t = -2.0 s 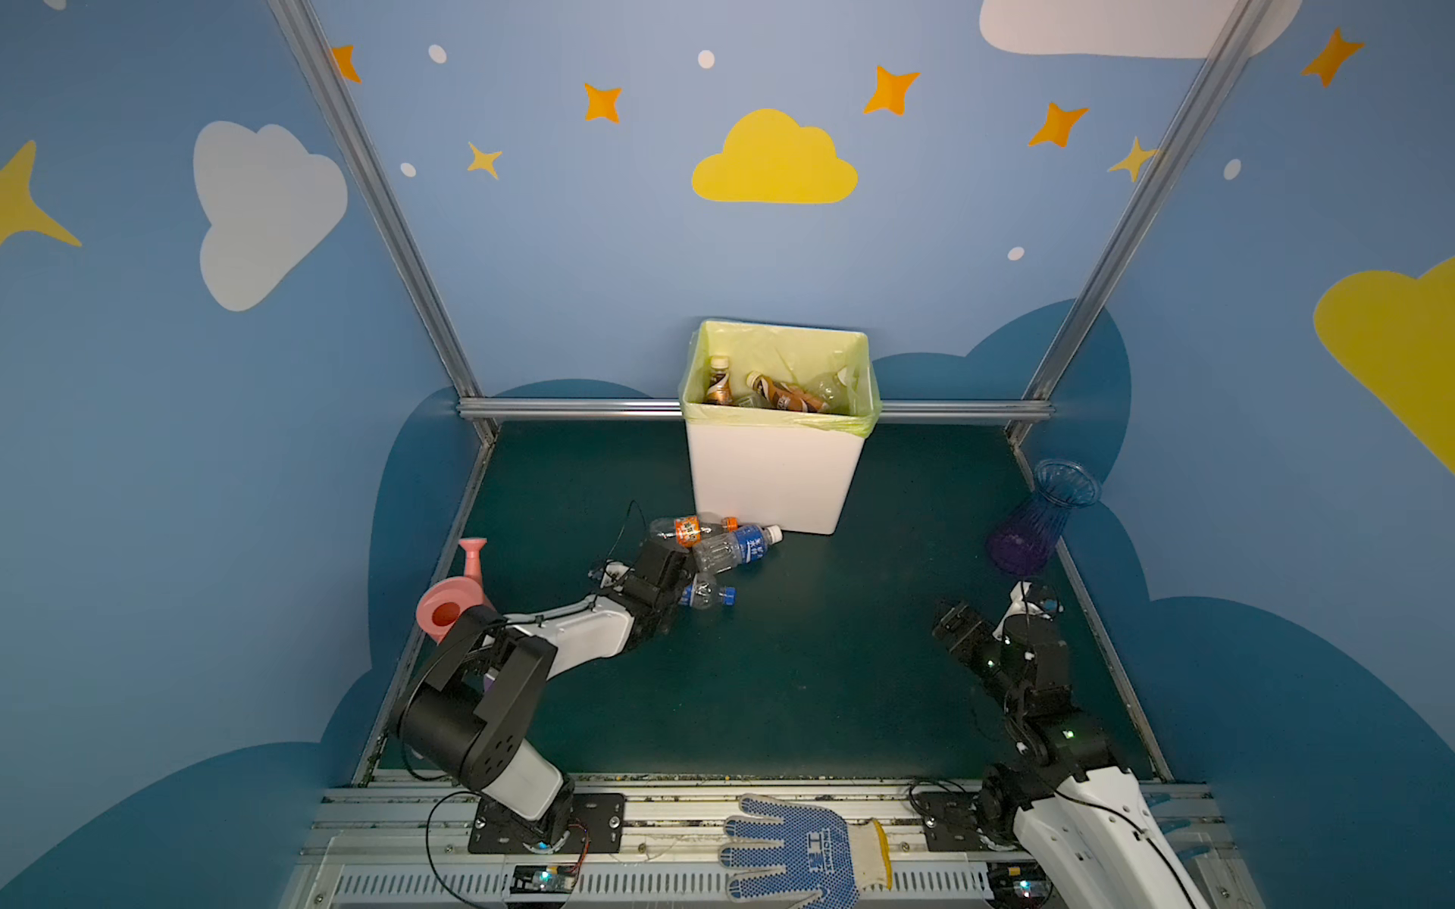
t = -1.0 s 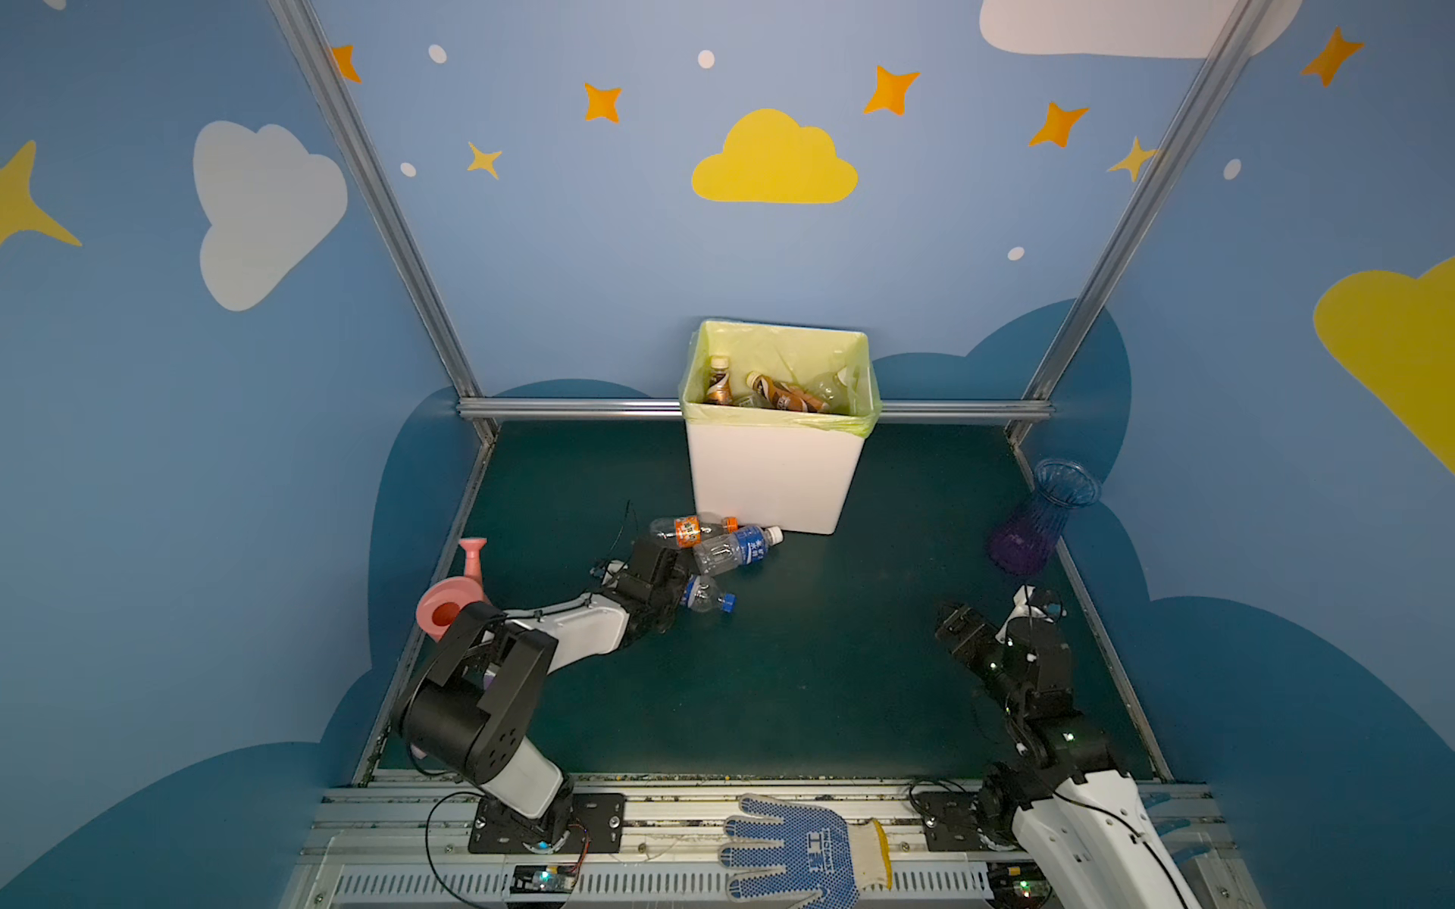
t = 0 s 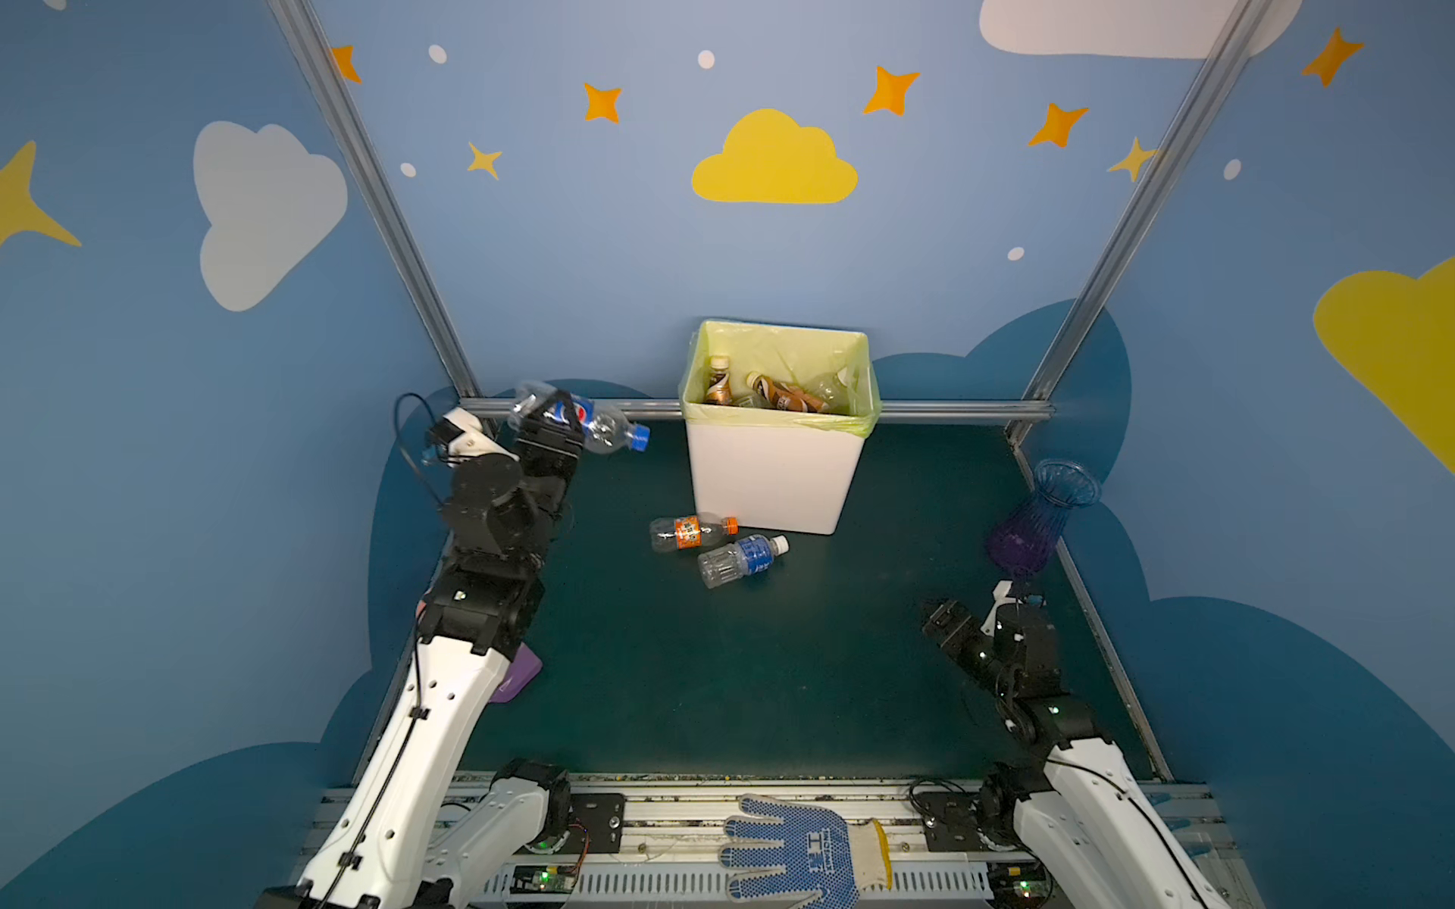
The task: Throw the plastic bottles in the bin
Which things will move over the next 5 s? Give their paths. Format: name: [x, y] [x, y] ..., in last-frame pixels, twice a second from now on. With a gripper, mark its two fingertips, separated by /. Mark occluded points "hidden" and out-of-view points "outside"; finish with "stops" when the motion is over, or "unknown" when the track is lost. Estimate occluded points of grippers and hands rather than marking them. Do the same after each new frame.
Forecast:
clear bottle with blue cap: [575, 420] [700, 318] hidden hidden hidden hidden hidden hidden hidden hidden hidden
blue-label bottle with white cap: [741, 559] [739, 552] [741, 558] [741, 559] [739, 554] [739, 554] [739, 554] [746, 562] [765, 567] [873, 456] [799, 410]
left gripper: [559, 393]/[573, 434] [700, 245]/[702, 305] [712, 266]/[710, 340] [684, 414]/[687, 458] [615, 544]/[631, 578] [604, 595]/[623, 625] [599, 595]/[619, 625] [596, 595]/[616, 625] [597, 594]/[617, 623] [614, 572]/[633, 600] [622, 567]/[640, 595]
right gripper: [923, 625]/[948, 600] [925, 620]/[950, 595] [923, 613]/[948, 586] [886, 609]/[911, 582] [780, 574]/[801, 547] [752, 566]/[750, 532] [749, 568]/[740, 536] [758, 575]/[739, 544] [776, 576]/[756, 552] [877, 496]/[861, 452] [863, 434]/[848, 386]

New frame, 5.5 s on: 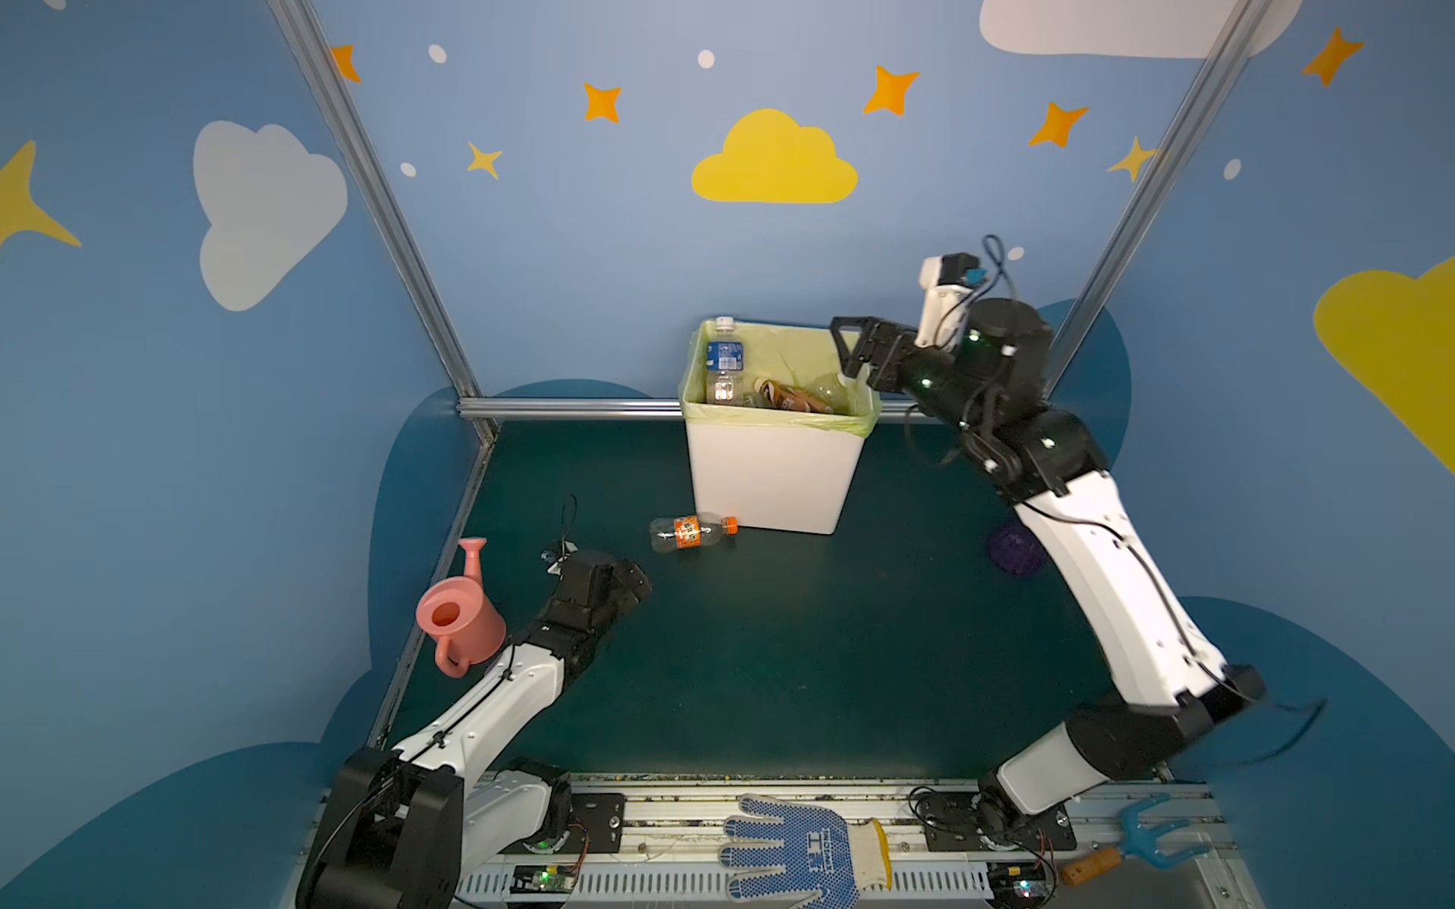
orange-label bottle with orange cap: [693, 532] [693, 532] [693, 532] [701, 536] [707, 540] [710, 553] [719, 494] [759, 364] [803, 357] [818, 375] [818, 375]
left gripper: [630, 561]/[648, 591] [659, 529]/[673, 559] [712, 534]/[702, 584] [723, 534]/[706, 580] [732, 536]/[709, 578] [724, 553]/[704, 591] [705, 496]/[722, 527] [744, 373]/[774, 391] [733, 345]/[778, 342] [658, 422]/[720, 407] [564, 526]/[645, 506]
right gripper: [850, 373]/[834, 320] [866, 479]/[880, 445] [928, 543]/[946, 511] [931, 547]/[952, 518] [935, 553]/[957, 525] [937, 559]/[962, 532] [946, 557]/[974, 530] [954, 560]/[983, 533] [962, 566]/[991, 542] [951, 569]/[991, 552] [931, 570]/[987, 563]

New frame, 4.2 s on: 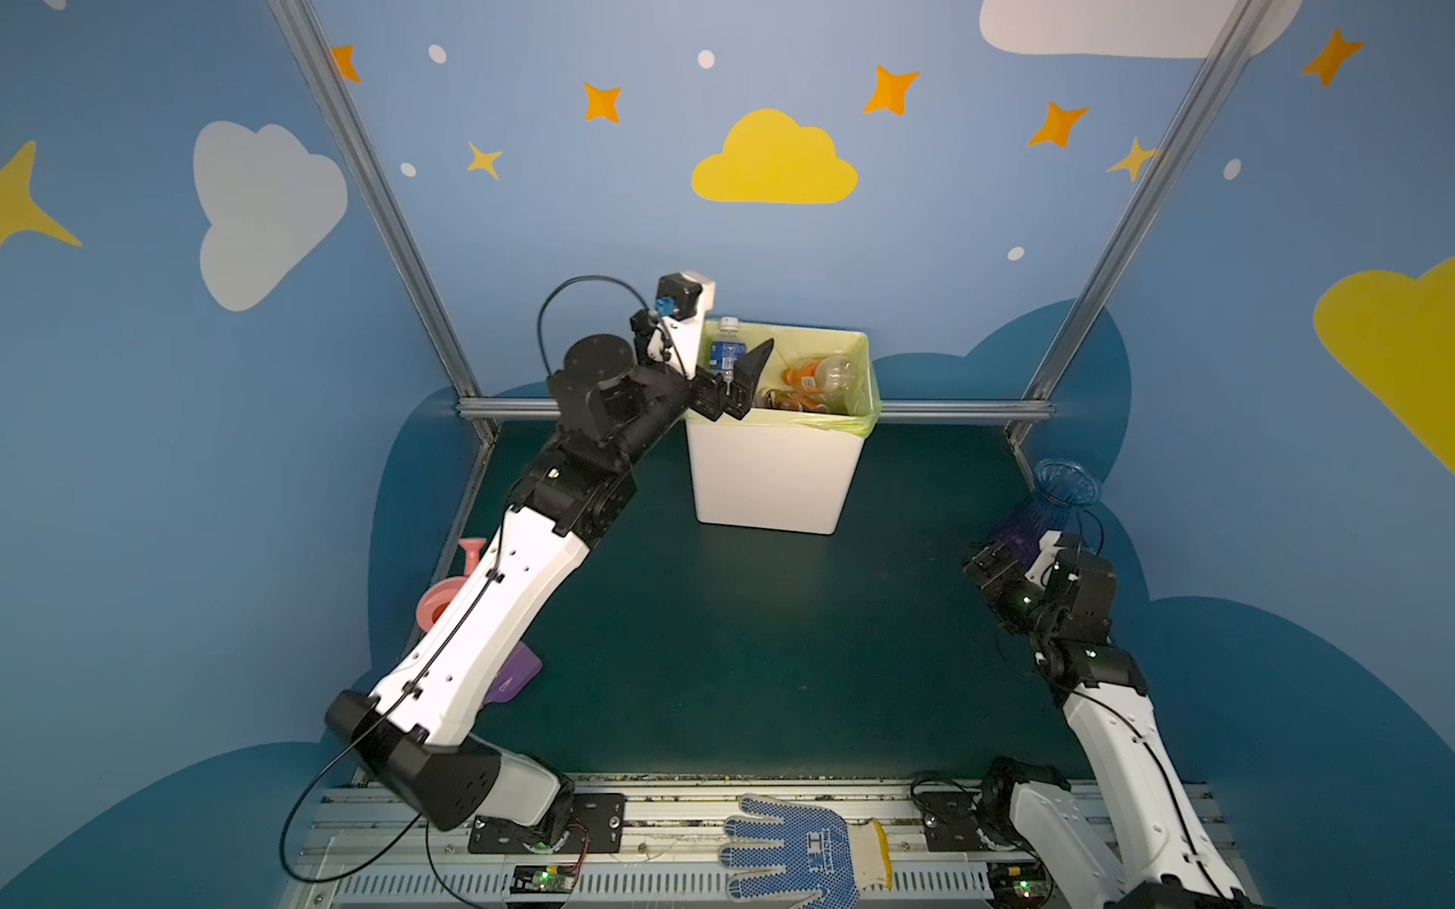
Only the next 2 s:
left gripper: [721, 352]/[771, 341] [627, 457]/[695, 440] [533, 561]/[620, 539] [519, 584]/[607, 565] [521, 582]/[606, 562]
right gripper: [964, 568]/[993, 545] [944, 569]/[989, 556] [925, 570]/[985, 566] [916, 566]/[982, 566] [916, 561]/[982, 561]

